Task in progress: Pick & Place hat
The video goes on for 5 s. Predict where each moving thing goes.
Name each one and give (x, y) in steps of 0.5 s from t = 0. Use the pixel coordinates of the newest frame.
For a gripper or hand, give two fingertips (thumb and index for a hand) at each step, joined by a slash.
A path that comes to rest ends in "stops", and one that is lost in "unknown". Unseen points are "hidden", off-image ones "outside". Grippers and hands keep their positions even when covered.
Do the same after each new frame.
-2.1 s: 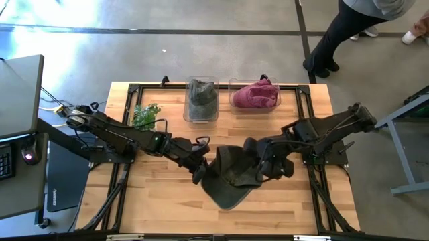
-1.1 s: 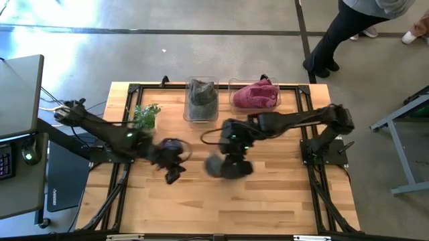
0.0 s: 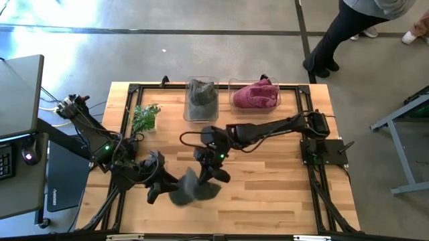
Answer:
dark gray baseball cap: (194, 187) (195, 179) (194, 166) (193, 167) (192, 170) (190, 172) (190, 172) (204, 137) (198, 97) (200, 100) (202, 103)
robot's left gripper: (179, 182)/(180, 188) (175, 179)/(176, 186) (176, 170)/(178, 176) (183, 145)/(187, 150) (199, 142)/(203, 152) (193, 154)/(198, 161) (192, 166)/(193, 167) (202, 121)/(203, 121) (199, 85)/(200, 85) (205, 88)/(205, 88) (208, 93)/(208, 93)
robot's right gripper: (200, 183)/(200, 183) (186, 159)/(186, 158) (192, 146)/(193, 137) (232, 162)/(234, 154) (247, 175)/(251, 169) (247, 175)/(250, 168) (258, 160)/(262, 154) (269, 124)/(271, 119) (273, 121)/(274, 119) (269, 113)/(270, 112) (254, 110)/(255, 109)

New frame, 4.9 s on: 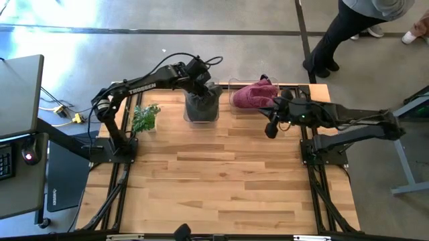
robot's left gripper: (209, 93)/(209, 93) (197, 88)/(201, 91) (175, 89)/(178, 91) (186, 92)/(186, 92) (187, 90)/(187, 90) (192, 88)/(192, 88) (193, 90)/(193, 90) (195, 90)/(195, 90) (188, 88)/(188, 88) (194, 89)/(194, 89) (196, 92)/(197, 92)
robot's right gripper: (258, 110)/(258, 109) (235, 110)/(236, 109) (224, 93)/(224, 93) (212, 95)/(212, 95) (211, 95)/(211, 95) (221, 94)/(221, 94) (225, 94)/(225, 94) (214, 96)/(214, 96) (216, 92)/(216, 92) (217, 92)/(217, 92) (222, 91)/(222, 91)

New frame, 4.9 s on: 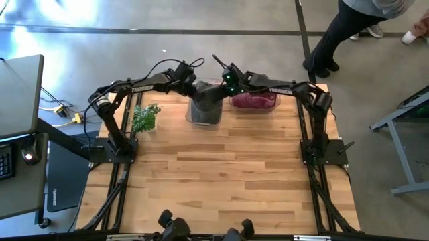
robot's left gripper: (197, 92)/(197, 92) (187, 91)/(187, 91) (186, 94)/(186, 94) (187, 98)/(187, 98) (187, 108)/(187, 108) (190, 123)/(190, 123) (176, 122)/(176, 122) (170, 127)/(170, 127) (176, 136)/(176, 136) (171, 133)/(171, 133) (170, 144)/(170, 144)
robot's right gripper: (219, 92)/(219, 92) (213, 94)/(213, 94) (208, 93)/(208, 93) (224, 103)/(224, 103) (269, 144)/(269, 144) (278, 149)/(278, 149) (271, 144)/(271, 144) (270, 139)/(270, 139) stops

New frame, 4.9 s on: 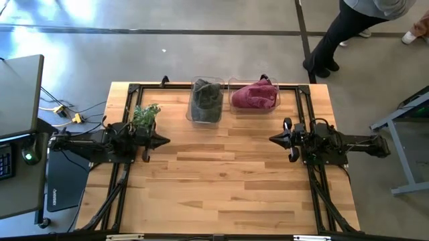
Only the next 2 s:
human hand: outside outside (4, 181)/(15, 179) (12, 162)/(23, 159) (19, 147)/(30, 142)

